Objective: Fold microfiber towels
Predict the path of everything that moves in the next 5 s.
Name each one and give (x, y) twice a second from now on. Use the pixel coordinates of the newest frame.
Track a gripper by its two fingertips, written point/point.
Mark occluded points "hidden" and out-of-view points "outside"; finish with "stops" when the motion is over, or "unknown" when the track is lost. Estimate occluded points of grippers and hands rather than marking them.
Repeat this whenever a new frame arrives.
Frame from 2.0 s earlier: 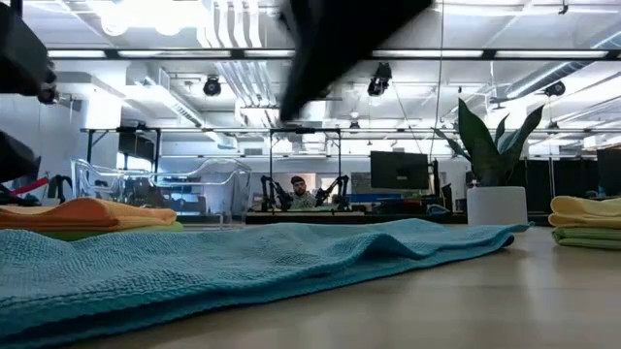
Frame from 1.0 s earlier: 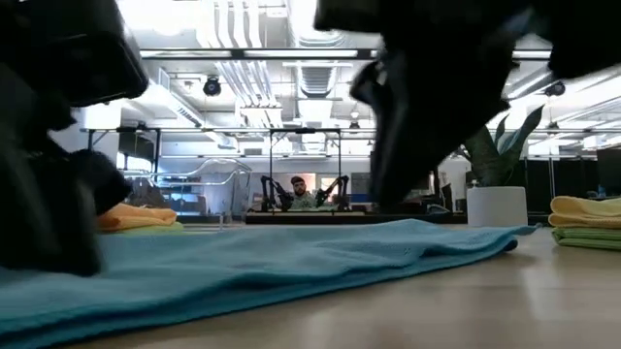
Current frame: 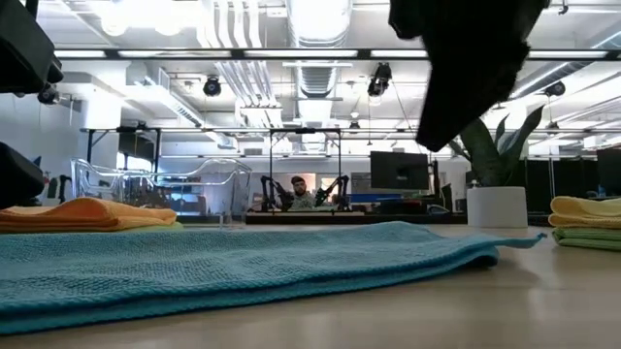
blue microfiber towel: (217, 269) (217, 269) (217, 269) (291, 264) (441, 219) (426, 214) (408, 209) (392, 217) (392, 228) (446, 223) (453, 220)
robot's left gripper: outside outside outside outside (114, 65)/(78, 32) (127, 61)/(96, 29) (131, 55)/(100, 21) (131, 56)/(101, 23) (130, 64)/(100, 32) stops
robot's right gripper: (422, 146)/(429, 150) (436, 230)/(466, 232) (408, 253)/(438, 256) (475, 229)/(476, 228) (463, 131)/(463, 131) (429, 126)/(429, 127) (371, 125)/(371, 125) (343, 162)/(344, 163) (369, 180)/(370, 180) (487, 142)/(488, 142) (471, 157)/(471, 157)

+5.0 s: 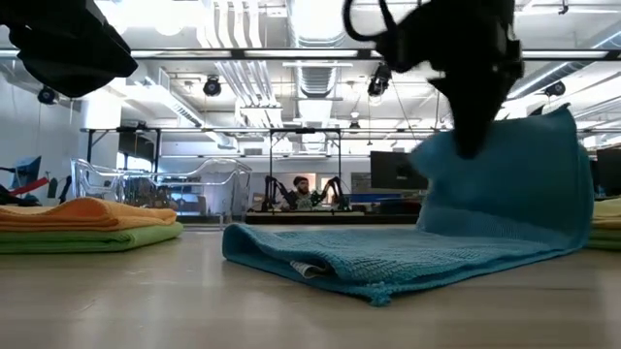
blue microfiber towel: (453, 220) (417, 219) (401, 222) (386, 226) (373, 233) (364, 246) (362, 249) (363, 251) (361, 250) (354, 218) (355, 187)
robot's left gripper: (129, 67)/(99, 36) (129, 66)/(99, 35) (129, 64)/(100, 32) (129, 64)/(100, 33) (129, 65)/(100, 33) (129, 68)/(99, 37) (124, 71)/(94, 40) (119, 73)/(87, 41) (119, 73)/(87, 41) (120, 73)/(87, 41) (119, 77)/(87, 46)
robot's right gripper: (471, 157)/(471, 157) (398, 164)/(399, 164) (368, 169)/(369, 170) (340, 170)/(340, 170) (317, 145)/(342, 168) (313, 141)/(338, 165) (243, 208)/(292, 210) (217, 234)/(267, 230) (246, 291)/(277, 272) (252, 211)/(253, 210) (266, 170)/(267, 170)

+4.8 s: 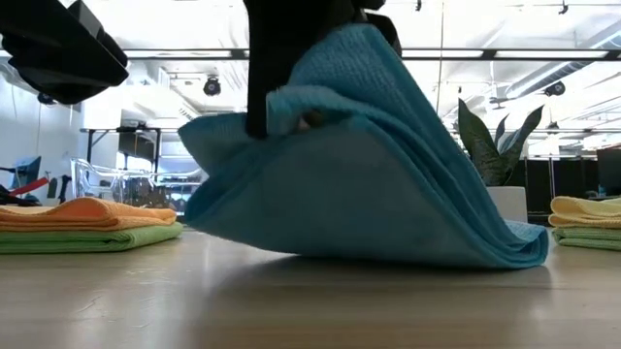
blue microfiber towel: (356, 176) (353, 202) (350, 228) (398, 219) (404, 221) (397, 240) (412, 224) (441, 219) (484, 222) (493, 216) (471, 221)
robot's left gripper: (119, 76)/(87, 45) (118, 80)/(86, 50) (118, 81)/(86, 51) (118, 81)/(86, 51) (118, 81)/(86, 51) (118, 81)/(86, 51) (118, 81)/(86, 51) (117, 81)/(85, 51) (117, 81)/(85, 51) (124, 83)/(94, 54) (123, 85)/(94, 57)
robot's right gripper: (263, 140)/(264, 140) (255, 239)/(263, 236) (240, 224)/(241, 223) (332, 197)/(333, 196) (314, 198)/(315, 198) (260, 201)/(281, 198) (309, 199)/(309, 198) (429, 154)/(429, 154) (526, 132)/(526, 132) (478, 141)/(478, 141) (425, 160)/(425, 160)

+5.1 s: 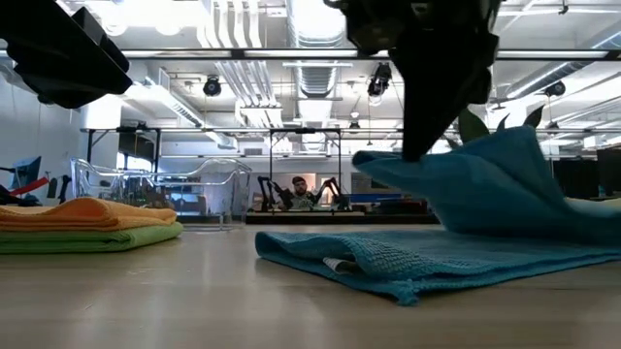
blue microfiber towel: (466, 223) (441, 223) (429, 231) (426, 238) (425, 240) (423, 243) (421, 245) (418, 246) (415, 246) (420, 246) (427, 243)
robot's left gripper: (123, 85)/(94, 57) (123, 86)/(93, 57) (123, 86)/(93, 57) (123, 87)/(93, 59) (130, 85)/(103, 58) (272, 139)/(275, 125) (339, 248)/(349, 253) (330, 249)/(338, 255) (277, 144)/(255, 143) (289, 241)/(243, 267) (297, 335)/outside
robot's right gripper: (412, 161)/(412, 161) (360, 166)/(360, 166) (337, 187)/(337, 187) (311, 196)/(311, 196) (293, 198)/(301, 202) (414, 176)/(419, 174) (409, 227)/(409, 227) (401, 187)/(401, 187) (396, 166)/(397, 167) (390, 162)/(395, 164) (374, 142)/(379, 145)

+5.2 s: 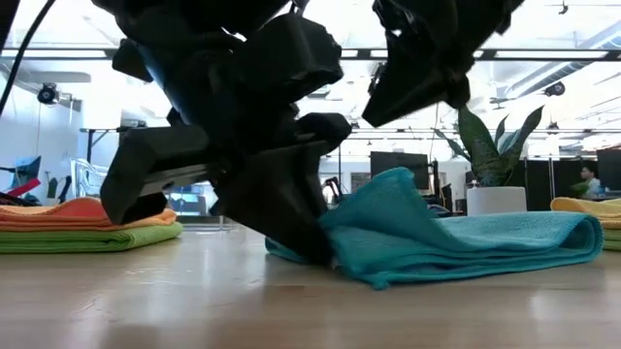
blue microfiber towel: (429, 240) (317, 209) (204, 179) (132, 158) (120, 152) (127, 142) (125, 158) (171, 167) (163, 140) (171, 144) (187, 159)
robot's left gripper: (293, 345)/(291, 347) (219, 178)/(219, 178) (147, 125)/(147, 125) (101, 91)/(101, 91) (96, 90)/(96, 90) (123, 65)/(122, 65) (122, 94)/(122, 94) (172, 99)/(172, 99) (154, 83)/(154, 83) (120, 90)/(120, 90) (176, 82)/(176, 82)
robot's right gripper: (366, 124)/(371, 128) (367, 104)/(372, 107) (371, 111)/(376, 114) (371, 112)/(376, 115) (368, 109)/(374, 112) (365, 105)/(370, 108) (369, 116)/(374, 119) (369, 119)/(374, 122) stops

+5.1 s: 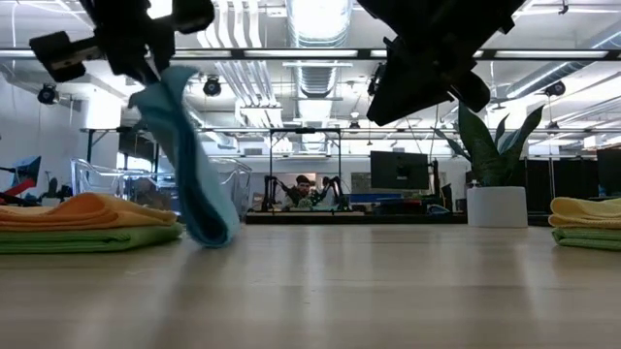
blue microfiber towel: (190, 162) (160, 157) (130, 152) (166, 121) (149, 152) (127, 144) (127, 139) (130, 161) (95, 167) (66, 184) (63, 191)
robot's left gripper: (174, 95)/(174, 95) (138, 89)/(138, 89) (119, 65)/(119, 65) (177, 61)/(177, 61) (140, 85)/(140, 85) (101, 83)/(101, 83) (123, 66)/(123, 66) (132, 94)/(132, 94) (79, 117)/(79, 117) (8, 142)/(8, 142) (19, 178)/outside

